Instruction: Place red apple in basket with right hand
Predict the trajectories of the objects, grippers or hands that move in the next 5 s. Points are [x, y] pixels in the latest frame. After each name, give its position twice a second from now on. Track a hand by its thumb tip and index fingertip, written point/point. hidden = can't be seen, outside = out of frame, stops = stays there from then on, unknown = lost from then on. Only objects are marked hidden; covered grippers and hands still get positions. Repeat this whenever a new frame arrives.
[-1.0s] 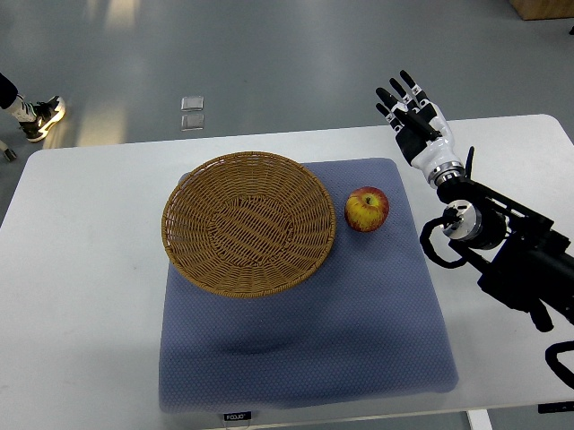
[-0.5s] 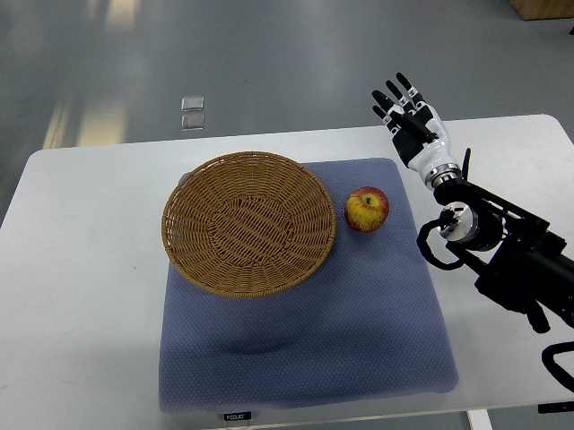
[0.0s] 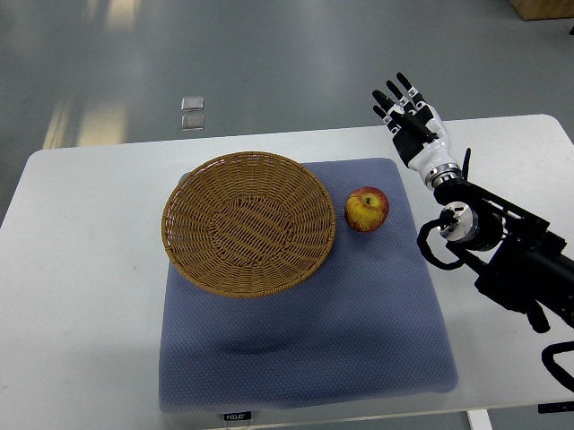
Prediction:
red apple: [367, 209] [367, 209] [367, 209] [367, 209] [367, 209] [367, 209] [367, 209] [367, 209] [367, 209] [366, 189] [335, 159]
white and black robot hand: [376, 93]/[399, 74] [377, 78]/[402, 53] [378, 63]/[404, 31] [378, 47]/[407, 9] [328, 102]/[310, 23] [347, 215]/[290, 175] [379, 228]/[324, 191] [384, 226]/[330, 189] [384, 225]/[342, 198] [382, 205]/[343, 180] [351, 174]/[310, 147]

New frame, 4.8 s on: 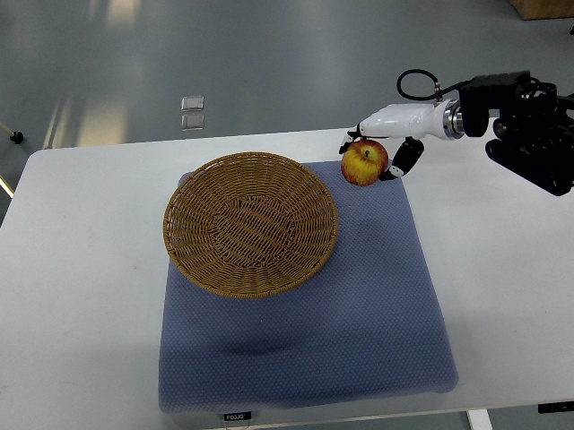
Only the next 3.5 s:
red apple: [364, 162] [290, 153] [269, 186] [252, 213] [253, 221] stops
white and black robot hand: [380, 177]/[341, 151] [308, 170]/[264, 141] [288, 202]/[243, 174] [270, 227]/[224, 199] [269, 227]/[217, 193] [283, 179]/[251, 139] [302, 119]/[295, 72] [320, 59]/[339, 6]

